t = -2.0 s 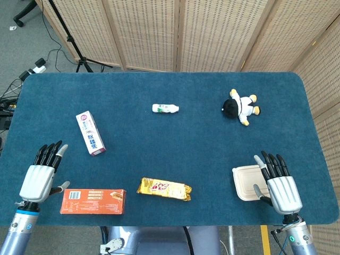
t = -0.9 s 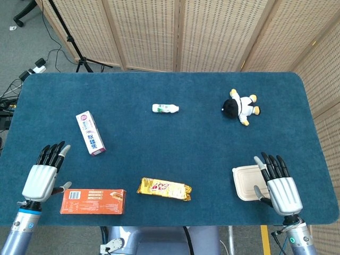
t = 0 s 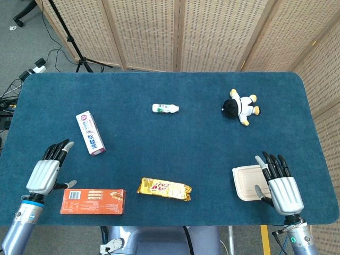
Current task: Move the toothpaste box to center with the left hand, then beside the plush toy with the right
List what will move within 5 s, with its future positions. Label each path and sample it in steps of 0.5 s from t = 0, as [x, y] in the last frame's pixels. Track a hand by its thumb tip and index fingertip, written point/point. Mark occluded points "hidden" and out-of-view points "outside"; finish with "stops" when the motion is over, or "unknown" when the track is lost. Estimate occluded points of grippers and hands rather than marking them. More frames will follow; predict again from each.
white toothpaste box: [91, 133] [91, 133] [91, 133] [91, 133] [91, 133] [91, 133] [91, 133] [91, 133] [91, 133] [93, 134] [102, 136]
left robot hand: [75, 181]/[73, 143] [79, 173]/[71, 134] [83, 156]/[72, 123] [89, 146]/[78, 116] [94, 146]/[82, 119] [88, 145]/[76, 121] [90, 143]/[76, 120] [91, 143]/[77, 121] [90, 144]/[77, 123] [96, 143]/[82, 122] [109, 145]/[96, 122]

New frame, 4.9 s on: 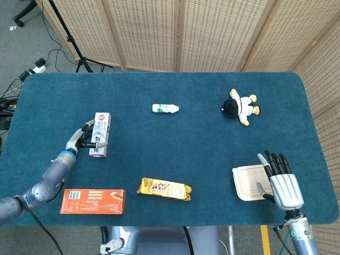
white toothpaste box: [100, 135] [109, 142] [114, 147] [116, 149] [122, 148] [131, 146] [138, 143] [147, 144] [156, 143] [163, 143] [171, 143]
left robot hand: [107, 144]/[94, 121] [117, 150]/[106, 127] [120, 154]/[109, 132] [122, 152]/[109, 133] [129, 152]/[116, 133] [139, 149]/[125, 129] [147, 145]/[133, 124] [157, 145]/[143, 124] [166, 144]/[152, 123] [174, 143]/[159, 122] [182, 143]/[168, 121]

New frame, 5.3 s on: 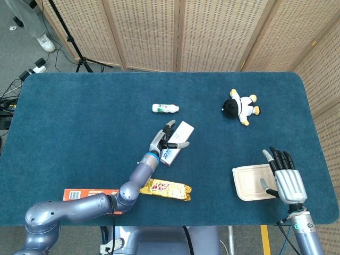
left robot hand: [189, 143]/[175, 121] [171, 139]/[161, 110] [129, 137]/[126, 100] [93, 146]/[96, 109] [76, 161]/[78, 124] [69, 175]/[69, 139] [69, 175]/[68, 139] [69, 174]/[68, 138] [70, 175]/[68, 138] stops
right robot hand: [261, 180]/[264, 151] [261, 180]/[263, 151] [257, 181]/[258, 153] [255, 181]/[254, 153] [252, 178]/[250, 150] [244, 172]/[236, 144] [227, 165]/[204, 137] [197, 161]/[175, 137] [179, 159]/[158, 138] [174, 162]/[153, 143] [167, 163]/[144, 144]

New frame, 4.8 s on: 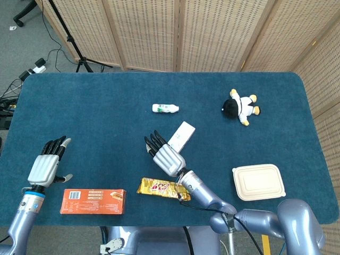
white toothpaste box: [177, 143] [177, 143] [177, 143] [179, 143] [181, 142] [180, 142] [180, 142] [180, 142] [182, 141] [192, 134] [198, 131]
left robot hand: [72, 175]/[70, 139] [73, 176]/[71, 140] [73, 176]/[72, 140] [75, 177]/[74, 141] [76, 177]/[75, 142] [76, 178]/[76, 142] [76, 178]/[76, 142] [77, 178]/[77, 142] stops
right robot hand: [169, 163]/[147, 144] [163, 163]/[140, 144] [160, 158]/[137, 139] [165, 157]/[143, 137] [168, 153]/[148, 132] [165, 152]/[142, 130] [158, 156]/[134, 136] [163, 156]/[141, 136] [167, 154]/[147, 134] [178, 146]/[158, 125] [185, 142]/[166, 121]

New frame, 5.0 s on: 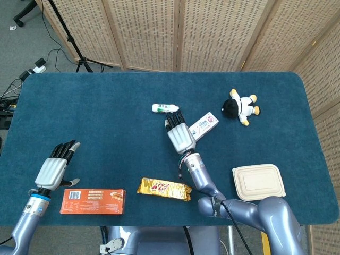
white toothpaste box: [198, 131] [203, 128] [203, 128] [203, 128] [203, 128] [203, 128] [204, 128] [207, 128] stops
right robot hand: [185, 142]/[166, 121] [189, 140]/[171, 120] [187, 141]/[166, 121] [186, 142]/[164, 124] [189, 142]/[168, 126] [193, 141]/[173, 127] [197, 141]/[179, 127] [205, 140]/[187, 124] [206, 139]/[188, 122] [206, 137]/[188, 119] [209, 135]/[193, 117]

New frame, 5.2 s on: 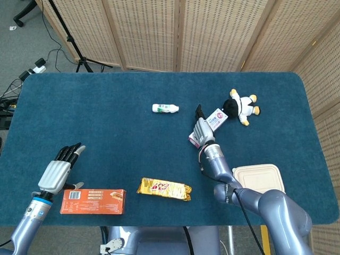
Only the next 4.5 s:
white toothpaste box: [208, 128] [213, 130] [219, 132] [222, 134] [223, 134] [224, 134] [224, 134] [225, 134] [230, 135] [241, 137]
right robot hand: [211, 134]/[197, 116] [219, 134]/[206, 116] [229, 135]/[218, 117] [239, 136]/[229, 118] [239, 136]/[228, 117] [233, 134]/[219, 115] [212, 139]/[195, 120] [209, 144]/[191, 125] [215, 146]/[199, 126] [225, 147]/[209, 127]

